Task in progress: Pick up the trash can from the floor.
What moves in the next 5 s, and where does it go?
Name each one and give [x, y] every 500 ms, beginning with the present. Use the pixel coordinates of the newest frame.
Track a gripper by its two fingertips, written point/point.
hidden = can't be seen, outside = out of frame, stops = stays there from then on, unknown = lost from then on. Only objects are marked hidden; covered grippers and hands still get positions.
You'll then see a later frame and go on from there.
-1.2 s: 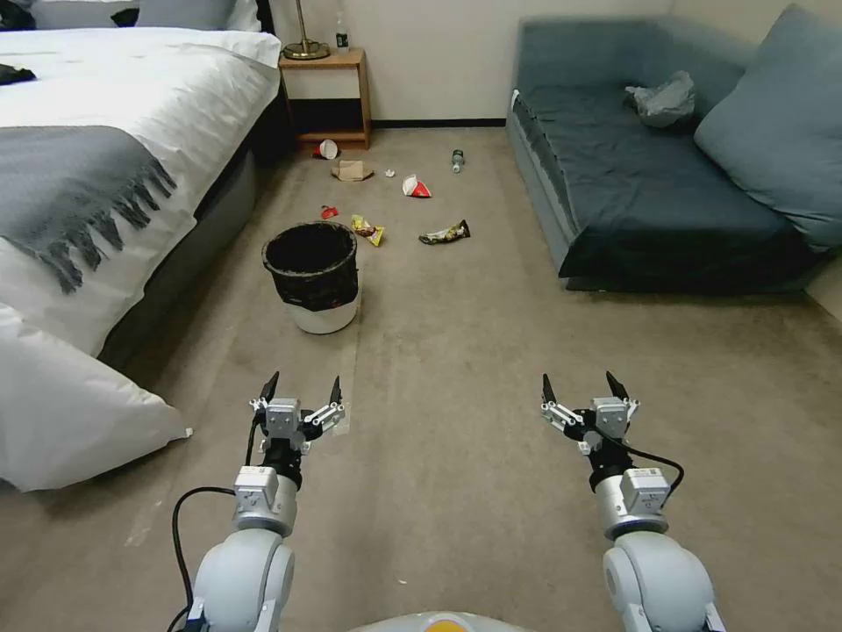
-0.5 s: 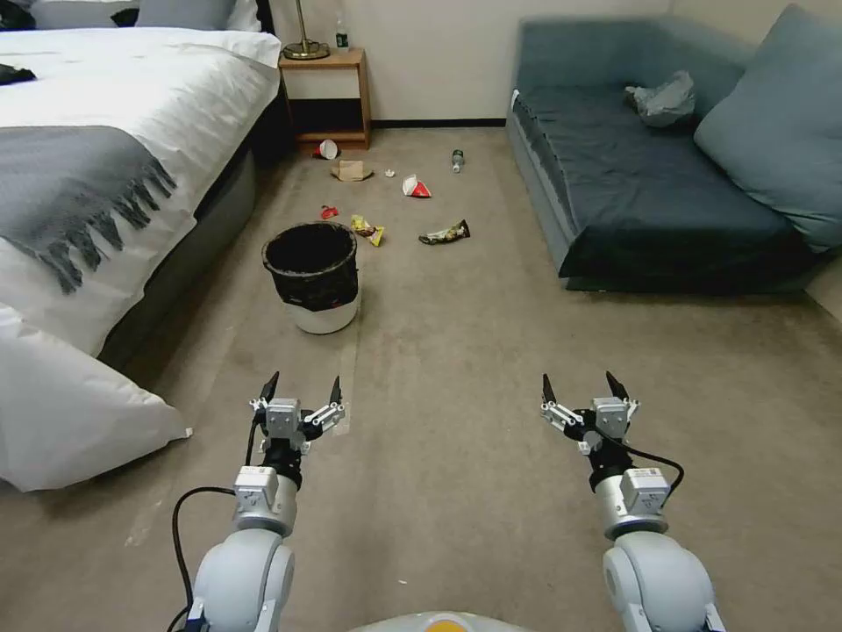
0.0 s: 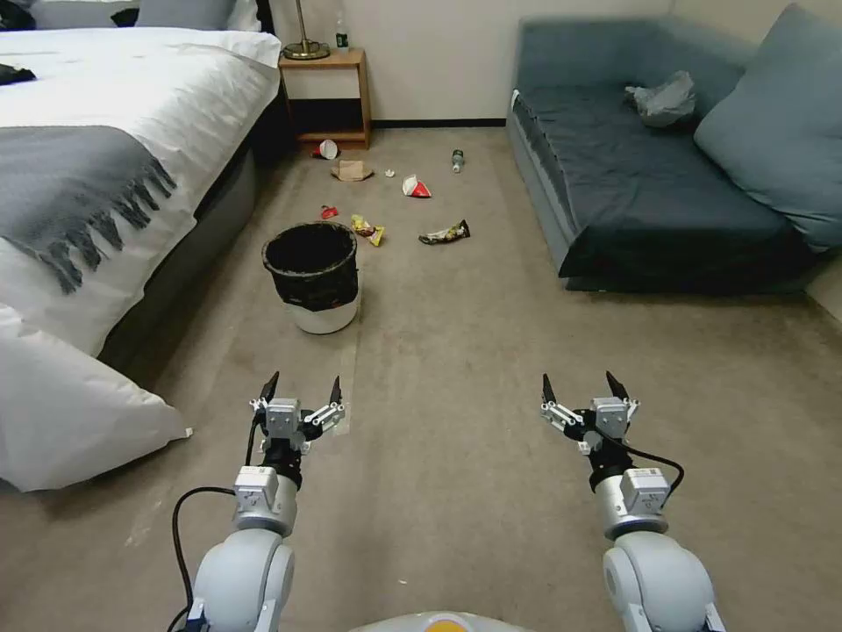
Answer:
trash can with black liner: [313, 276] [313, 276] [313, 276] [317, 275] [345, 271] [383, 267] [388, 271] [386, 279] [384, 298] [379, 332] [374, 364]
robot's left gripper: [280, 371]/[340, 374] [325, 390]/[382, 398] [320, 386]/[377, 393] [316, 384]/[372, 390] [316, 383]/[373, 389] [317, 382]/[374, 389] [316, 382]/[373, 388] [316, 382]/[372, 388] [317, 383]/[373, 388] [316, 382]/[372, 387] [303, 381]/[362, 383]
robot's right gripper: [608, 372]/[546, 374] [605, 414]/[540, 418] [612, 426]/[546, 429] [612, 423]/[545, 426] [611, 422]/[545, 425] [608, 424]/[543, 426] [613, 417]/[546, 421] [609, 416]/[543, 421] stops

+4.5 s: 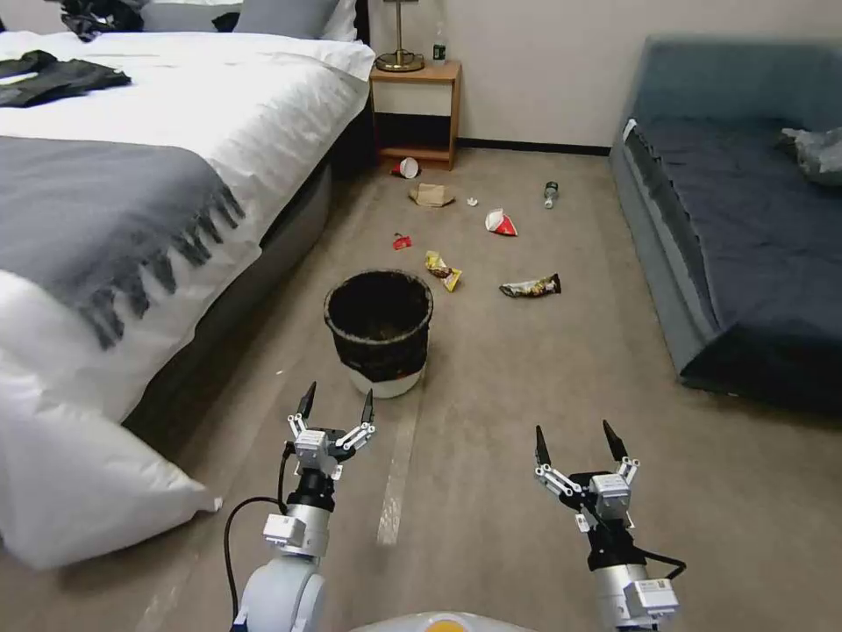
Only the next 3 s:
trash can with black liner: [379, 332] [374, 364] [369, 395] [368, 402] [365, 403] [362, 406] [367, 411]
robot's left gripper: [316, 382]/[372, 387] [303, 381]/[362, 383] [266, 394]/[324, 376] [292, 407]/[342, 383] [298, 419]/[339, 395] [310, 411]/[325, 402] [310, 407]/[313, 405]

